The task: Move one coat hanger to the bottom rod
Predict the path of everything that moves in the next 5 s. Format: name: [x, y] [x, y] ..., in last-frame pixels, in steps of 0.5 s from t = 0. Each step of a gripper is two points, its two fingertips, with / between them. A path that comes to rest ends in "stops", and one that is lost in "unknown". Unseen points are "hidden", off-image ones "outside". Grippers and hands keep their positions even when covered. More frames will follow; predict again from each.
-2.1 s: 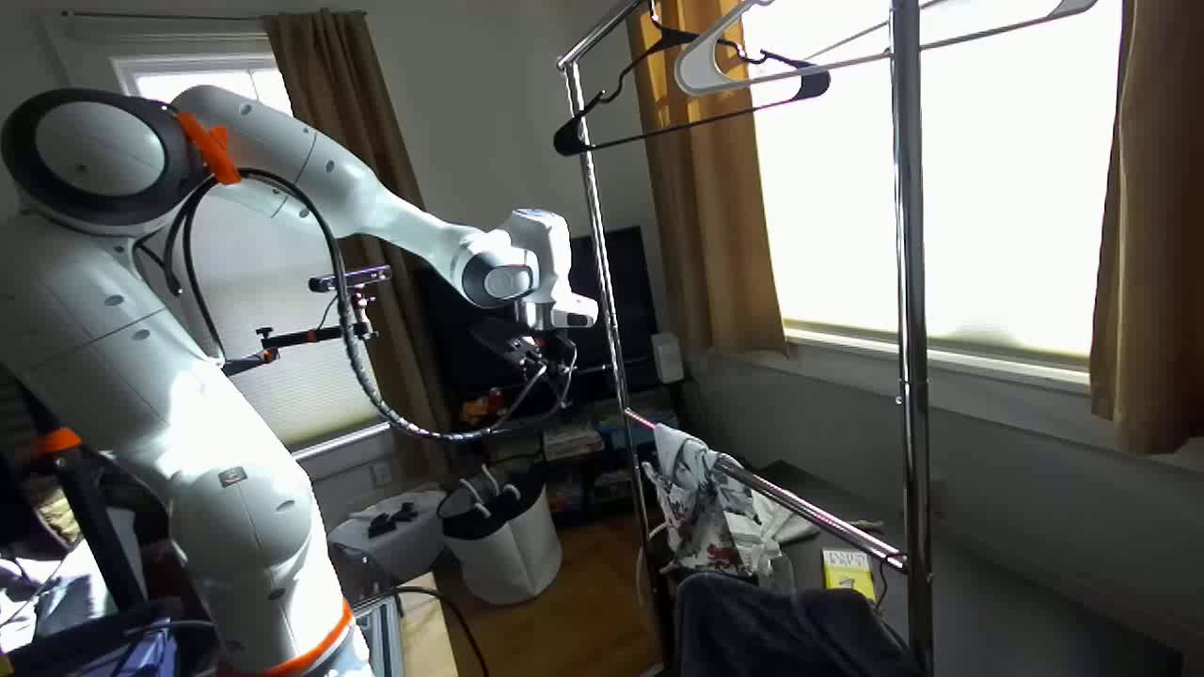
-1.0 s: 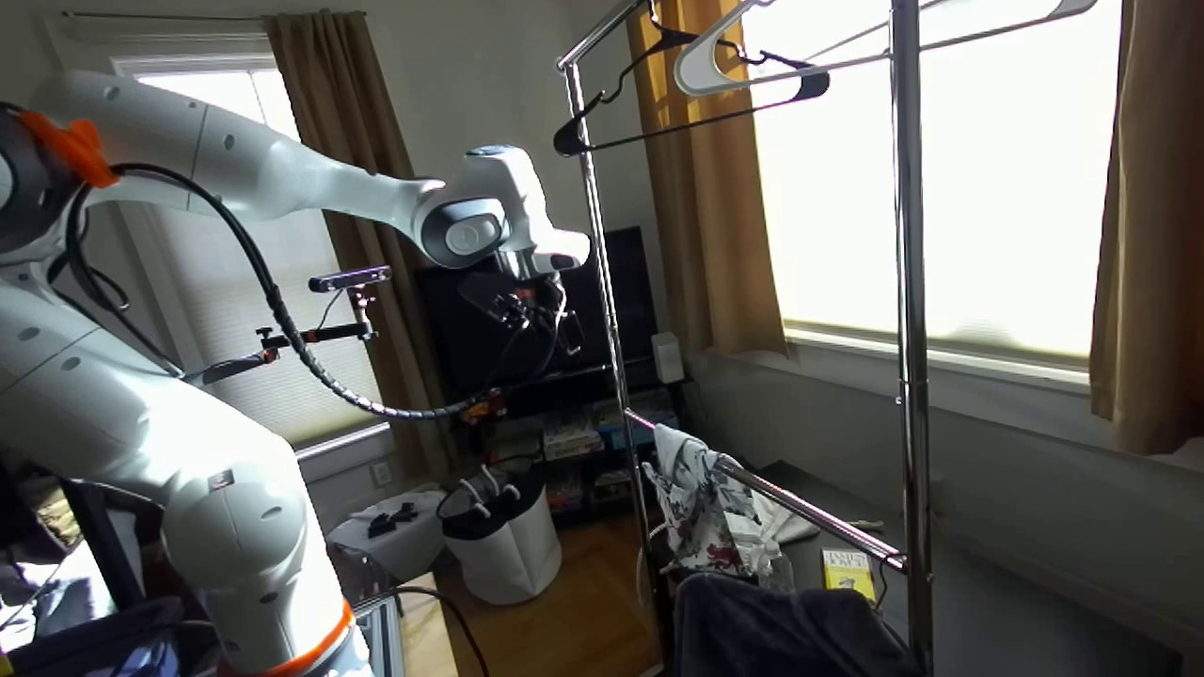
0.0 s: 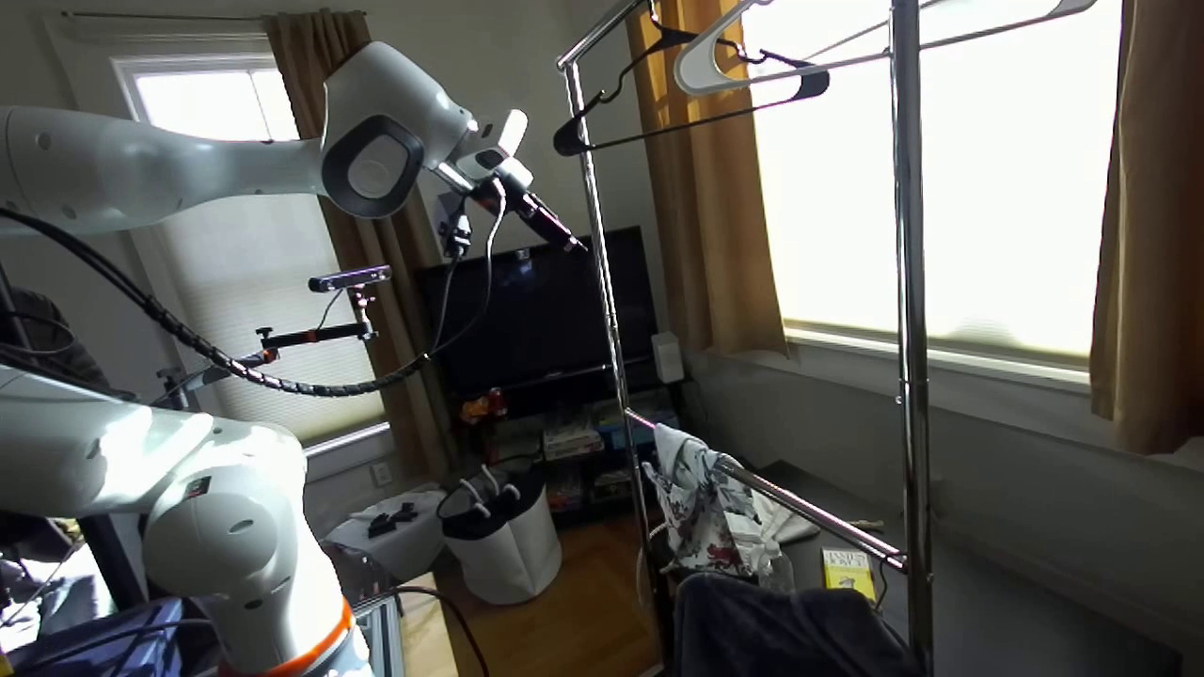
white plastic coat hanger: [871, 15] [871, 15] [871, 15] [871, 15] [871, 15] [871, 15] [873, 15] [871, 14] [870, 12] [855, 5] [798, 4]
gripper: [584, 253]/[565, 234] [603, 132]/[584, 113] [602, 64]/[584, 47] [603, 22]/[590, 19] outside [726, 16]/[710, 57] outside/[715, 43] outside/[735, 48] [751, 28]/[744, 44] [743, 17]/[741, 22] outside

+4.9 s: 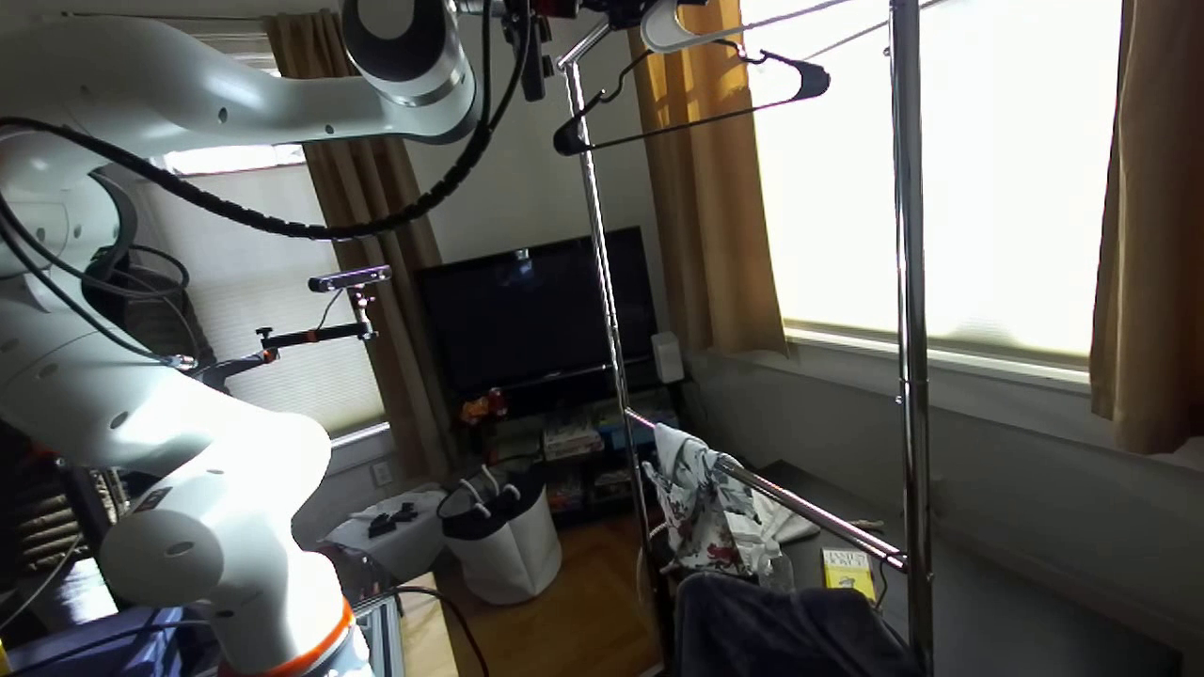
white plastic coat hanger: [800, 0] [791, 30] [764, 13] [749, 6] [762, 28] [781, 129] [762, 278] [687, 397] [634, 451] [617, 453] [624, 454]
gripper: outside [701, 59]/[699, 63] [682, 36]/[681, 39] [664, 24]/[663, 27] [676, 67]/[674, 69] [691, 174]/[689, 176] [685, 290]/[682, 291] [613, 382]/[610, 383] [571, 412]/[567, 413] stops

